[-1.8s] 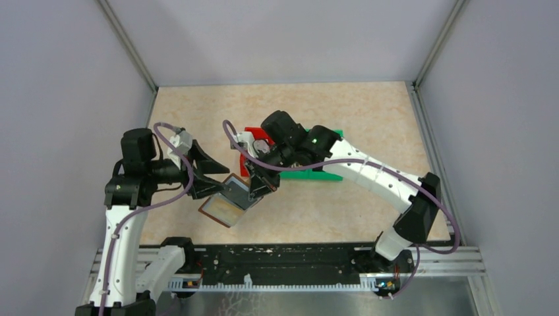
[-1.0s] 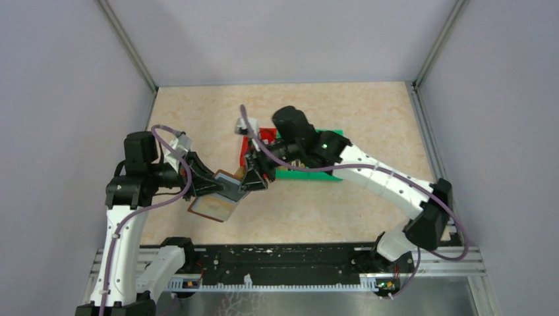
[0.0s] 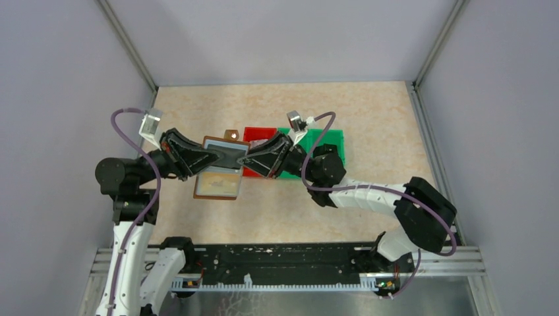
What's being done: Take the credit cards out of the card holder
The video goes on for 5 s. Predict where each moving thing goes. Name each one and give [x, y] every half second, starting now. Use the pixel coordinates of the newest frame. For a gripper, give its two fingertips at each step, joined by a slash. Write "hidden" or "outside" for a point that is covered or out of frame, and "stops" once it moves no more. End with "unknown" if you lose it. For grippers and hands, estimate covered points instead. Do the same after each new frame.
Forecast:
brown card holder: [221, 168] [230, 179] [237, 191] [242, 197] [245, 196] [245, 196] [243, 177] [241, 171] [240, 166] stops
black credit card: [225, 156] [228, 168] [229, 183] [229, 192] [231, 192] [231, 191] [232, 174] [232, 169] stops
robot's left gripper: [224, 152]/[224, 152] [226, 150]/[228, 167] [230, 174]/[228, 187] [230, 183]/[228, 191] [230, 188]/[229, 190] [230, 188]/[230, 188] [232, 169]/[232, 169] [230, 160]/[230, 160] stops
robot's right gripper: [237, 158]/[236, 155] [237, 161]/[237, 161] [240, 179]/[240, 179] [234, 185]/[234, 184] [237, 184]/[237, 184] [236, 184]/[237, 181] [261, 144]/[265, 137] [246, 171]/[248, 166] [241, 170]/[243, 167] [235, 170]/[236, 168] [235, 168]/[235, 168]

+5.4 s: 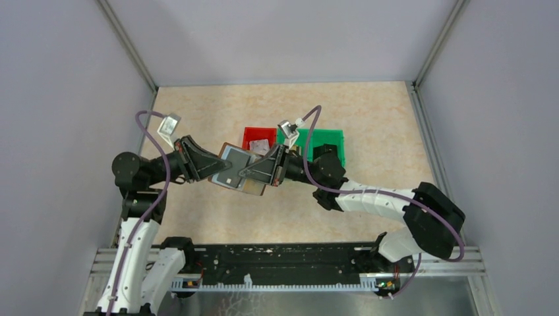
brown card holder: [240, 169] [239, 167] [238, 166] [238, 165] [238, 163] [238, 166] [238, 169] [238, 172] [238, 178] [238, 186] [243, 196]
black credit card: [233, 167] [235, 167] [239, 168] [248, 170] [284, 154] [325, 156] [325, 158] [325, 158] hidden hidden [325, 158]
robot's left gripper: [230, 161]/[230, 161] [228, 160]/[228, 160] [228, 159]/[228, 159] [228, 158]/[228, 159] [227, 155]/[227, 156] [227, 161]/[227, 161] [228, 163]/[228, 164] [227, 166]/[227, 166] [230, 173]/[230, 173] [232, 181]/[232, 181] [233, 184]/[233, 185]
robot's right gripper: [239, 171]/[239, 171] [243, 171]/[243, 171] [240, 170]/[239, 169] [241, 170]/[241, 170] [282, 159]/[282, 159] [323, 158]/[324, 158] [324, 153]/[326, 153] [318, 141]/[328, 141] [266, 164]/[275, 150] [250, 194]/[254, 174] [250, 194]/[251, 190]

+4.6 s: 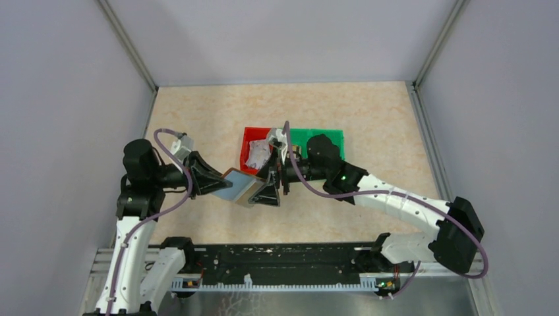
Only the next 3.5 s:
brown card holder: [238, 188] [245, 198] [259, 206] [270, 210] stops
robot's left gripper: [232, 182]/[232, 182] [233, 182]/[233, 187] [232, 176]/[234, 200] [224, 160]/[233, 178] [199, 142]/[216, 148] [197, 153]/[215, 154] stops
robot's right gripper: [249, 199]/[252, 179] [249, 193]/[250, 193] [266, 210]/[267, 209] [272, 201]/[290, 192] [339, 129]/[365, 135] [380, 152]/[403, 166] [384, 157]/[407, 171] [369, 150]/[394, 157]

